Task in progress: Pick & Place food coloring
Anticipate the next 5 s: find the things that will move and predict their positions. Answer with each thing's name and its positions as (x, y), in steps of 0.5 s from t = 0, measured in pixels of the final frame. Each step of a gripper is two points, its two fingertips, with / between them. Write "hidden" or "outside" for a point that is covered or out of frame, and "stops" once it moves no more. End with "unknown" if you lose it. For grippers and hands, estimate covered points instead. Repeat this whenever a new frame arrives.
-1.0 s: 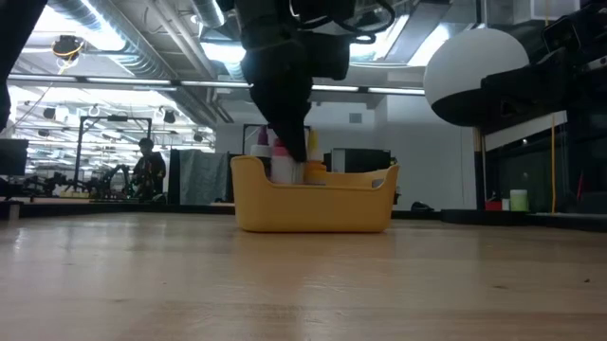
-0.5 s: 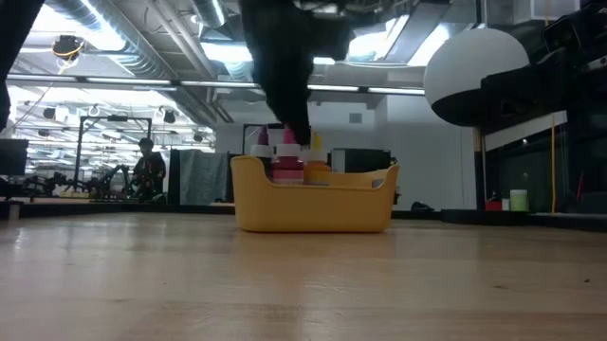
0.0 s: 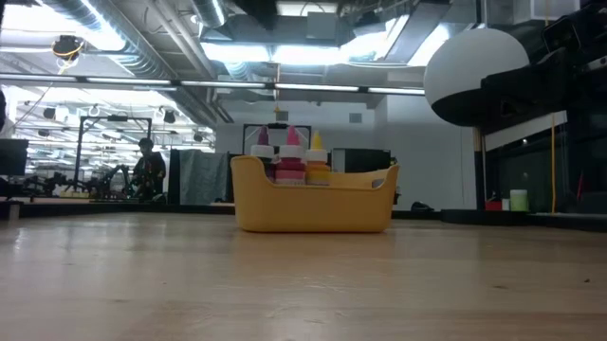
robot's left gripper: (283, 42)/(285, 32) outside (175, 33)/(175, 33) (158, 74)/(158, 74) (160, 88)/(160, 87) (162, 99)/(161, 99) stops

